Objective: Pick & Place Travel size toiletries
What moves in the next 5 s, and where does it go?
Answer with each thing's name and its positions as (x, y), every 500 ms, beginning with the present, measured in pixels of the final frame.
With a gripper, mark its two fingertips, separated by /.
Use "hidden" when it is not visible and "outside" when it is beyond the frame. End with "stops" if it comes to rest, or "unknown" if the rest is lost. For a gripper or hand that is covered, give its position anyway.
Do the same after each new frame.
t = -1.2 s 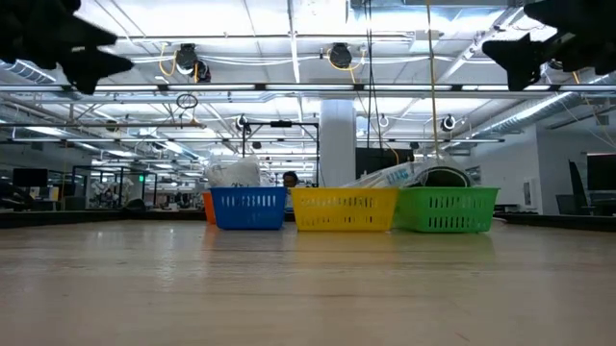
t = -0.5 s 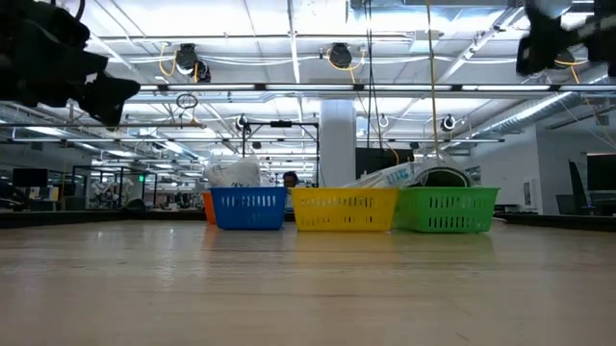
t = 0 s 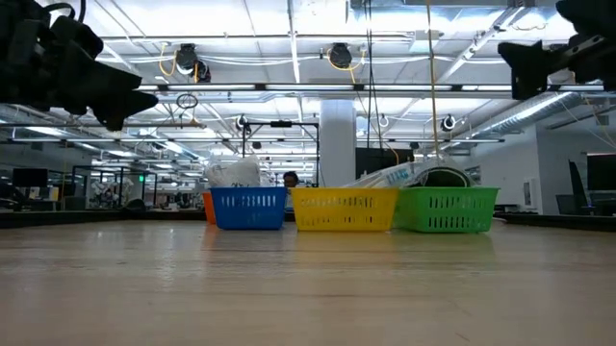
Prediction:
robot's right gripper: (556, 31)/(499, 65) (554, 42)/(499, 79) stops

